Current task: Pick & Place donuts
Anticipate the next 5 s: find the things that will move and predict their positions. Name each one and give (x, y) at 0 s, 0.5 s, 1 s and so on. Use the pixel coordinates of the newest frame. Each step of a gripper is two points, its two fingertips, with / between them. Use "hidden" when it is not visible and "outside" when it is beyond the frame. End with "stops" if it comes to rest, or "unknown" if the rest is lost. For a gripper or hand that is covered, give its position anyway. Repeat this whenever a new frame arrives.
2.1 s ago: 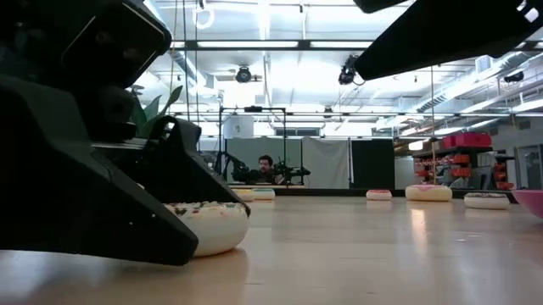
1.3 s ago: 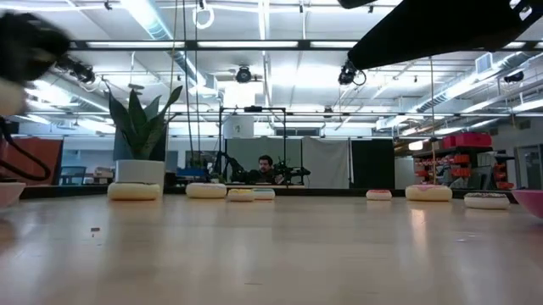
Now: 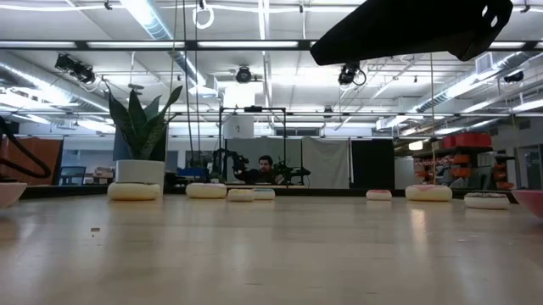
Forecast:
chocolate donut with sprinkles: (486, 201) (486, 201) (486, 201) (486, 201) (486, 201) (482, 201) (497, 158) (518, 105) hidden hidden (343, 24)
robot's left gripper: outside outside (51, 47)/(12, 23) (104, 59)/(88, 53) (116, 64)/(106, 60) (115, 63)/(105, 56) (116, 62)/(106, 53) (115, 64)/(104, 55) (115, 64)/(103, 56) (118, 62)/(107, 56) (111, 94)/(95, 94)
robot's right gripper: outside/(312, 56) outside/(357, 25) (464, 126)/(489, 121) (458, 166)/(494, 162) (450, 204)/(493, 202) (446, 207)/(473, 206) (427, 186)/(437, 186) (441, 113)/(443, 118) outside (461, 19)/(458, 38) (284, 48)/(289, 64)

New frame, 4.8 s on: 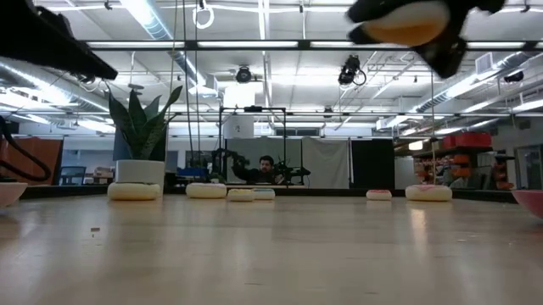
chocolate donut with sprinkles: (406, 22) (249, 28) (217, 7) (215, 3) (186, 39) (116, 133) (61, 209) (62, 210) (70, 209) (20, 189) hidden
robot's left gripper: (116, 74)/(104, 72) (102, 111)/(59, 113) (98, 87)/(1, 68) (130, 69)/(44, 14) (126, 118)/(42, 116) (63, 153)/outside (65, 143)/outside (92, 164)/(32, 171) (113, 214)/(57, 233) (55, 204)/outside outside
robot's right gripper: (345, 23)/(346, 42) (190, 18)/(201, 36) outside/(169, 16) outside/(174, 16) (102, 30)/(120, 47) (17, 151)/(40, 156) (35, 152)/(97, 162) (194, 85)/(246, 92) (238, 14)/(291, 50) (238, 16)/(291, 51) (240, 19)/(292, 52)

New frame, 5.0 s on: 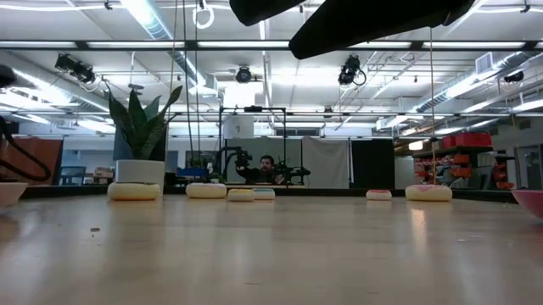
large pink-glazed donut: (428, 193) (428, 193) (428, 193) (428, 193) (428, 193) (428, 193) (428, 193) (441, 180) (461, 158) (482, 136) hidden
robot's left gripper: outside outside (60, 119)/outside (187, 114)/(160, 109) (215, 126)/(213, 128) (216, 125)/(215, 130) (216, 125)/(215, 129) (214, 124)/(210, 128) (213, 125)/(209, 128) (212, 129)/(207, 133) (212, 129)/(207, 133)
robot's right gripper: (240, 19)/(292, 52) (248, 23)/(296, 55) (414, 83)/(421, 74) (385, 154)/(396, 141) (418, 175)/(433, 163) (412, 182)/(426, 176) (417, 190)/(428, 187) (416, 192)/(426, 190) (417, 184)/(418, 183) (471, 126)/(472, 126) outside

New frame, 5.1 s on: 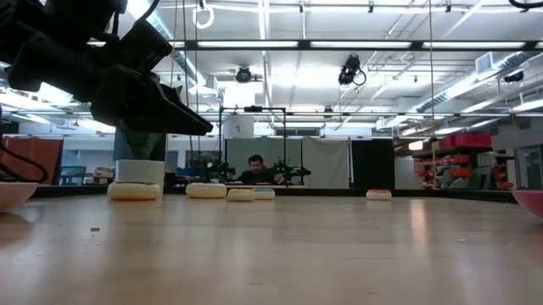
small yellow-glazed donut: (241, 195) (241, 195) (241, 195) (241, 195) (241, 195) (241, 195) (241, 195) (239, 193) (227, 179) (174, 128) hidden
robot's left gripper: (212, 128)/(207, 133) (212, 128)/(208, 132) (219, 120)/(218, 122) (188, 149)/(189, 161) (121, 156)/(117, 171) (225, 167)/(226, 171) (243, 185)/(248, 193) (246, 195)/(249, 201) (239, 179)/(239, 183) (173, 136)/(162, 132) outside
robot's right gripper: outside outside (431, 33)/(439, 73) (309, 175)/(336, 183) (314, 207)/(343, 208) (315, 208)/(344, 209) (317, 209)/(345, 210) (319, 210)/(347, 210) (320, 210)/(347, 210) (320, 208)/(348, 209) (301, 197)/(330, 198)

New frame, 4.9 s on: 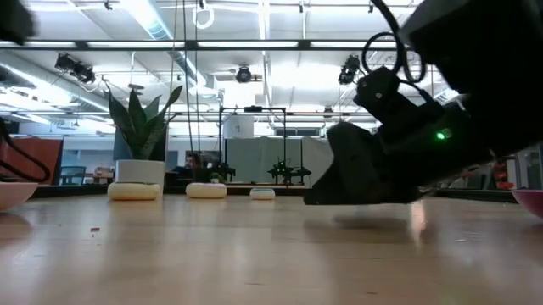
small hot-pink donut with sprinkles: hidden (378, 195) (378, 195) (378, 195) (378, 195) (378, 195) (378, 195) (378, 195) (367, 188) (316, 142) (225, 128)
robot's left gripper: outside outside outside outside (97, 105)/(83, 105) (193, 137)/(186, 143) (207, 134)/(209, 143) (211, 128)/(214, 136) (210, 127)/(212, 135) (177, 119)/(173, 126) (145, 125)/(128, 127)
robot's right gripper: (305, 201)/(333, 201) (281, 178)/(311, 184) (277, 175)/(306, 183) (277, 176)/(306, 184) (302, 164)/(326, 165) (349, 168)/(359, 159) (371, 183)/(390, 179) (365, 192)/(382, 188) (365, 202)/(376, 197) (313, 161)/(316, 161) (216, 131)/(219, 132)

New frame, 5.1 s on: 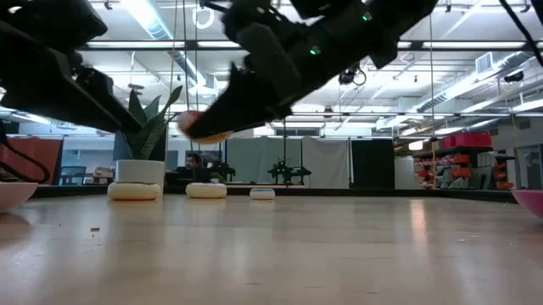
small hot-pink donut with sprinkles: (204, 127) (176, 122) (172, 169) (174, 210) (173, 212) (165, 211) (95, 170) hidden hidden hidden hidden
robot's left gripper: (141, 128)/(120, 129) (148, 121)/(113, 103) (158, 179)/(127, 181) (166, 176)/(124, 173) (200, 205)/(162, 224) (206, 216)/(178, 233) (161, 192)/(132, 198) outside outside outside outside
robot's right gripper: (194, 134)/(197, 135) (162, 117)/(167, 115) (155, 186)/(168, 180) (175, 190)/(198, 176) (306, 92)/(317, 91) (313, 68)/(331, 76) (305, 79)/(325, 82) (255, 75)/(284, 75) (227, 51)/(257, 55) (229, 53)/(258, 57) (245, 87)/(266, 86)

